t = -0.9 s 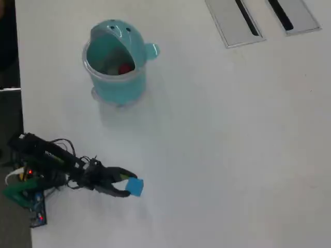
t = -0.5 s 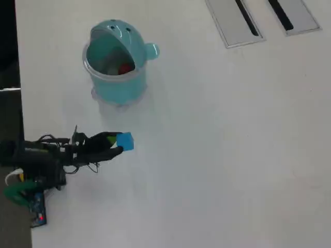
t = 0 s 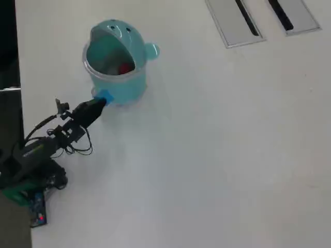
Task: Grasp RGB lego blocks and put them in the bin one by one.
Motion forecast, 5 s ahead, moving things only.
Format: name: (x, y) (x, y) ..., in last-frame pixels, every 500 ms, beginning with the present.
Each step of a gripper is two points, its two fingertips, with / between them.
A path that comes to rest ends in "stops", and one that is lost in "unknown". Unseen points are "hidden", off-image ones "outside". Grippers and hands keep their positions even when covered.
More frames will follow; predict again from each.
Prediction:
blue lego block: (104, 98) (105, 58) hidden hidden hidden hidden hidden hidden hidden hidden hidden
gripper: (105, 101)/(107, 102) (103, 60)/(105, 59) (104, 53)/(107, 51) (94, 50)/(99, 48) (78, 62)/(87, 64) (88, 80)/(96, 83) (107, 96)/(114, 103) (115, 109)/(121, 119) (118, 127)/(121, 139) (114, 140)/(115, 151) (112, 144)/(112, 155)

